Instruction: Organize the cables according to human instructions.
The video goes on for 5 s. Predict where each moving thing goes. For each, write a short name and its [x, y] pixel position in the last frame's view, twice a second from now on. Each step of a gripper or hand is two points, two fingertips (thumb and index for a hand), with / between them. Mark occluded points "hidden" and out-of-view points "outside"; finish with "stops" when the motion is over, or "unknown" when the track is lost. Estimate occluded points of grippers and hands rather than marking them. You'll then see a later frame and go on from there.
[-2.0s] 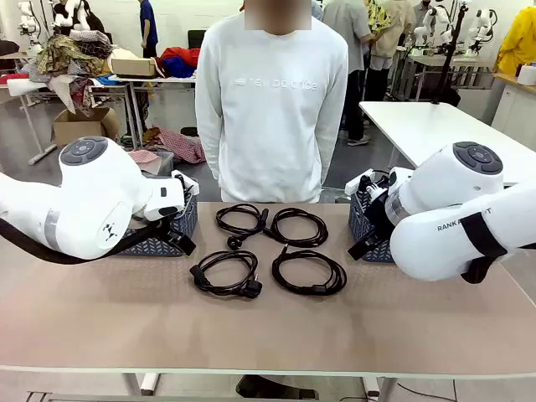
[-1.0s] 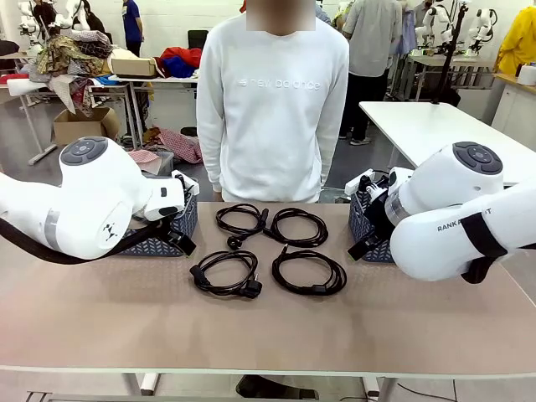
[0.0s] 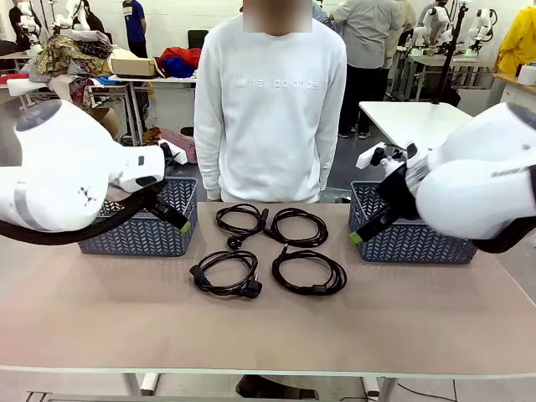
hand on the right: outside outside outside [338, 213]/[343, 220] [359, 202]/[367, 209] [418, 159]/[424, 163] [400, 165]/[407, 180] [392, 165]/[399, 182] [394, 164]/[400, 182] outside outside
robot's left gripper: [185, 228]/[161, 211] [174, 210]/[154, 196] [165, 204]/[148, 193] stops
robot's right gripper: [376, 221]/[354, 238] [399, 202]/[381, 218] [413, 191]/[398, 205] [413, 192]/[398, 205] [414, 192]/[399, 205] [414, 192]/[399, 205] [413, 192]/[399, 205] [413, 192]/[399, 205] [387, 202]/[371, 219] [355, 218]/[339, 238] [342, 234]/[328, 256]

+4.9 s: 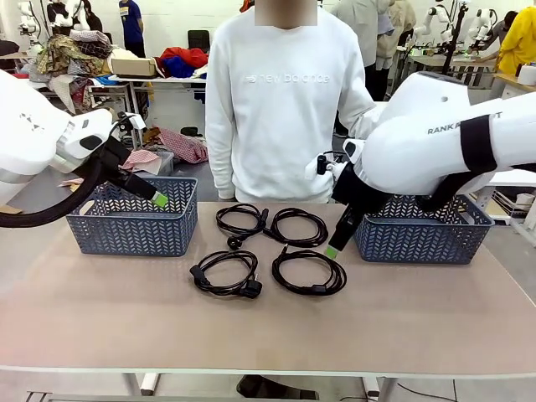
robot's right gripper: [343, 233]/[329, 255] [342, 234]/[328, 256] [332, 244]/[318, 267] [315, 263]/[303, 288] [306, 274]/[296, 300] [301, 280]/[292, 305] [299, 285]/[291, 310] [299, 290]/[293, 312] [298, 293]/[294, 305] [297, 295]/[296, 296] [300, 294]/[298, 296]

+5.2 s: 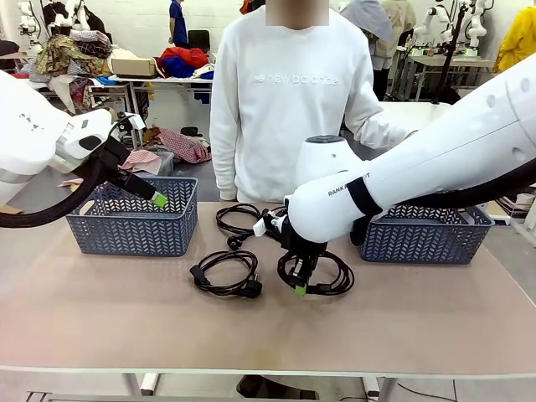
coiled black cable: [316, 273] [313, 255] [347, 222] [378, 198] [392, 191] [393, 189] [402, 188] [410, 186] [410, 186] [408, 193] [403, 212]
robot's right gripper: [303, 291]/[301, 293] [307, 276]/[306, 279] [351, 245]/[352, 248] [393, 211]/[395, 214] [397, 209]/[399, 212] [397, 210]/[399, 212] [414, 207]/[415, 210] [420, 203]/[421, 205] [416, 201]/[417, 203] [414, 206]/[415, 208] [411, 201]/[417, 211]

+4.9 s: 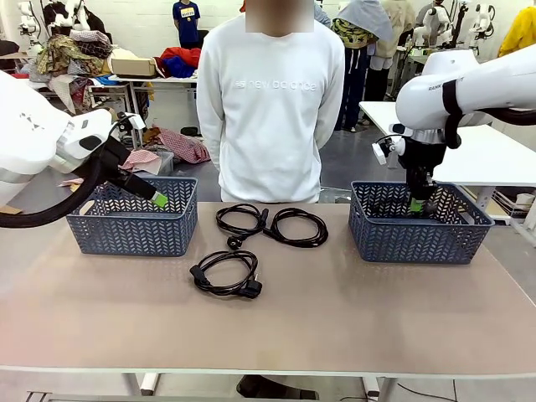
coiled black cable: [404, 209] [402, 222] [401, 234] stops
hand on the left: outside outside outside outside outside outside outside outside [245, 199]/[241, 206] [158, 177]/[150, 182] [131, 166]/[119, 174]
robot's right gripper: [411, 202]/[416, 211] [411, 196]/[419, 209] [413, 194]/[422, 210] [413, 194]/[422, 210] [406, 194]/[407, 209] [392, 202]/[389, 220] [375, 212]/[369, 233] stops

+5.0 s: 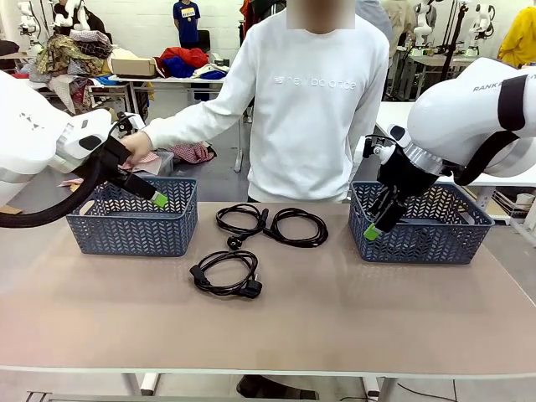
hand on the left: [131, 166]/[119, 174] [155, 190]/[144, 208] [153, 188]/[142, 203] [154, 187]/[143, 203] [152, 187]/[142, 202] [148, 186]/[138, 201] [149, 186]/[140, 201] [151, 185]/[142, 201] stops
robot's left gripper: [163, 202]/[144, 193] [163, 202]/[144, 193] [163, 202]/[144, 193] [176, 208]/[160, 195] [193, 232]/[189, 211] [193, 249]/[198, 225] [193, 248]/[197, 224] [198, 262]/[204, 238] [206, 287]/[216, 261] [211, 295]/[220, 269] [213, 305]/[222, 276]

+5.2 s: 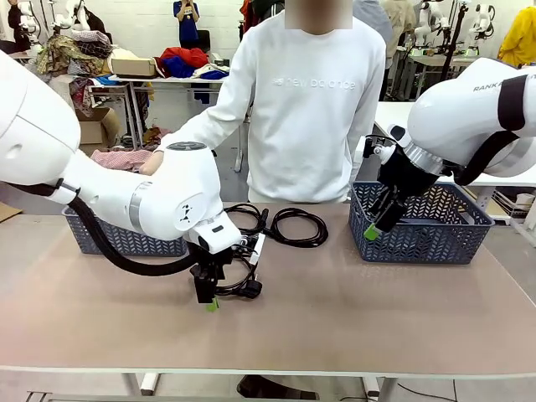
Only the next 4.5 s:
coiled black power cord: [226, 274] [226, 274] [226, 274] [225, 275] [223, 278] [222, 277] [225, 257] [224, 223] [201, 185] [193, 179]
hand on the left: [154, 187]/[145, 202] [157, 188]/[148, 203] [159, 187]/[150, 202] [159, 185]/[150, 200] [158, 184]/[150, 198] [157, 178]/[149, 190] [157, 161]/[147, 168] outside outside outside
robot's left gripper: [214, 307]/[223, 279] [215, 311]/[224, 283] [216, 313]/[225, 285] [217, 313]/[223, 293] [218, 305]/[219, 299] [217, 302]/[218, 298] [221, 281]/[223, 276] [222, 233]/[224, 229] [196, 199]/[197, 195] [188, 193]/[189, 190]

